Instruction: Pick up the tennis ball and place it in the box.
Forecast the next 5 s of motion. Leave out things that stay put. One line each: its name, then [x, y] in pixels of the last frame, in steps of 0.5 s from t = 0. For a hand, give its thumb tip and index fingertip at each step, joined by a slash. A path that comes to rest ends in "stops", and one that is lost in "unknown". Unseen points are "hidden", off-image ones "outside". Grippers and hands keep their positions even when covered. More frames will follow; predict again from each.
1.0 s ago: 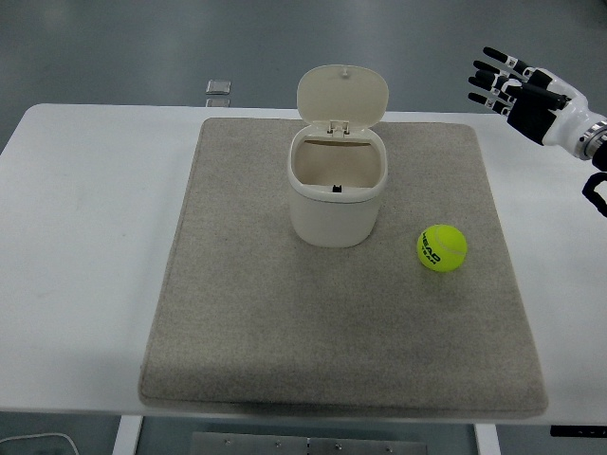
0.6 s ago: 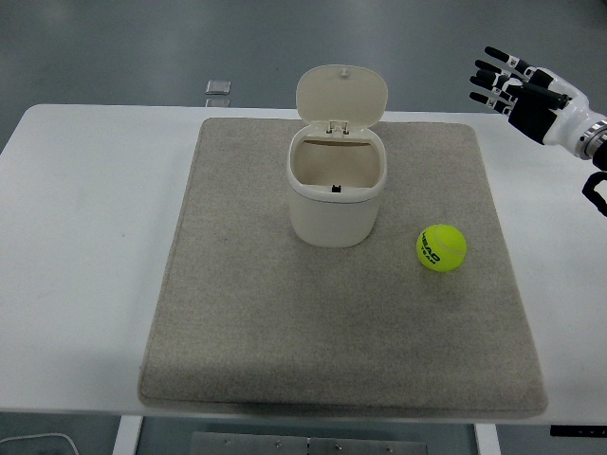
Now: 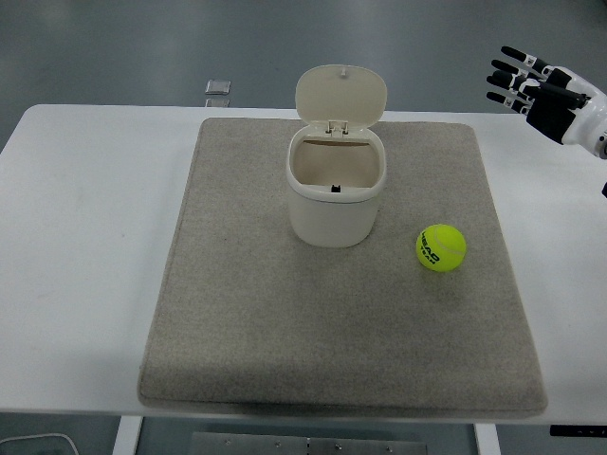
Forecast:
yellow tennis ball: [441, 247] [441, 247] [441, 247] [441, 247] [441, 247] [441, 247] [441, 247] [441, 246] [443, 232] [434, 176] [383, 139]
black and white robot hand: [525, 90]/[502, 49] [531, 87]/[509, 46] [524, 109]/[499, 57] [468, 144]/[455, 78] [480, 229]/[443, 165] [459, 272]/[421, 211] [454, 276]/[418, 222] [445, 273]/[413, 227] [445, 258]/[416, 216] [437, 205]/[403, 158] [386, 171]/[350, 119]

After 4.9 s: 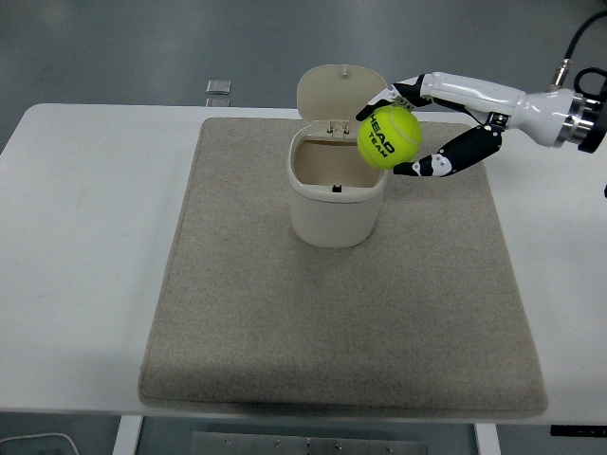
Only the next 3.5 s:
yellow tennis ball: [390, 137] [357, 145] [351, 148] [348, 173] [347, 179] stops
black and white robot hand: [394, 170]/[357, 118] [358, 174]/[326, 125] [352, 177]/[321, 123] [360, 181]/[324, 112] [399, 178]/[366, 107] [447, 134]/[430, 85] [495, 107]/[472, 68] [515, 103]/[484, 64]

